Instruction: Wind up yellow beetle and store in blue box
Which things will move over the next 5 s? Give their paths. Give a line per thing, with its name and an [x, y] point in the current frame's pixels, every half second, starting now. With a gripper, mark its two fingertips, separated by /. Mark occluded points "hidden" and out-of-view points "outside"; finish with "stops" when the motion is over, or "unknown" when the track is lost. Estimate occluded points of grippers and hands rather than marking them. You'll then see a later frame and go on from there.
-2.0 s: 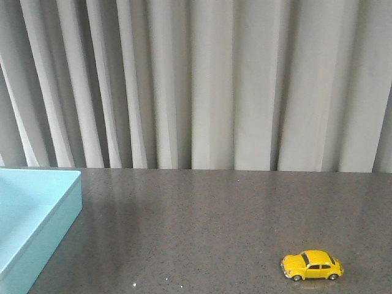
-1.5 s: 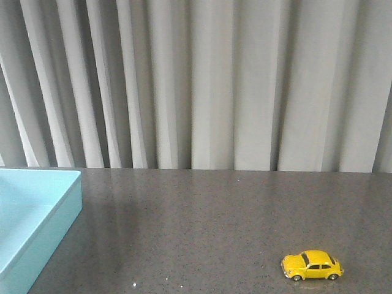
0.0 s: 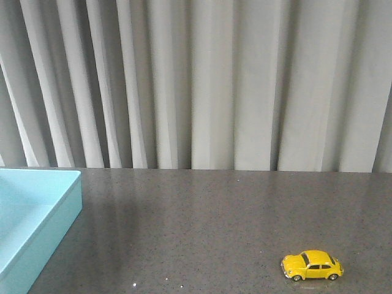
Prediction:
robot's left gripper: outside outside outside outside outside/[2, 286] stops
robot's right gripper: outside outside outside [389, 287]/outside [330, 250]/[366, 247] [311, 249]/[343, 249] [301, 257]/[332, 256] [301, 253]/[330, 255] [300, 253]/[329, 254] [301, 262]/[330, 263] [307, 263]/[336, 263]

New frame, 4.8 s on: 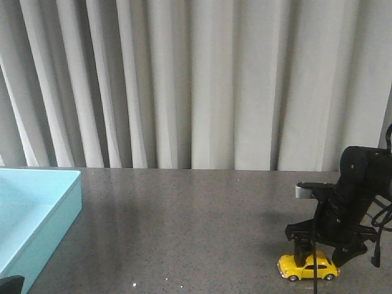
yellow toy beetle car: [309, 266] [332, 264] [388, 262] hidden hidden [341, 266] [208, 276] [122, 284] [98, 286] stops
robot's left gripper: outside/[3, 286] outside/[3, 286] outside/[3, 286] outside/[3, 286] outside/[3, 286] outside/[3, 286] outside/[3, 286] outside/[3, 286] outside/[4, 284] outside/[24, 278] [73, 241]/[83, 270]
robot's right gripper: [302, 262]/[331, 263] [324, 261]/[355, 263] outside outside outside [391, 179]/outside [381, 283]/outside outside outside stops

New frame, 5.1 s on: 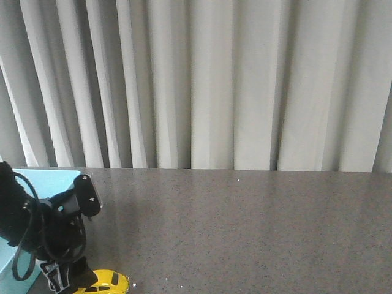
yellow toy beetle car: [97, 286] [97, 286] [99, 284] [97, 249] [61, 191] [1, 193] [4, 231] [7, 244] stops
robot's left gripper: [81, 248]/[89, 277] [97, 271]/outside [97, 278]/[100, 293] [102, 241]/[107, 254] [52, 180]/[66, 189] outside outside/[3, 235] outside/[10, 239] outside/[3, 195] outside/[14, 189] outside

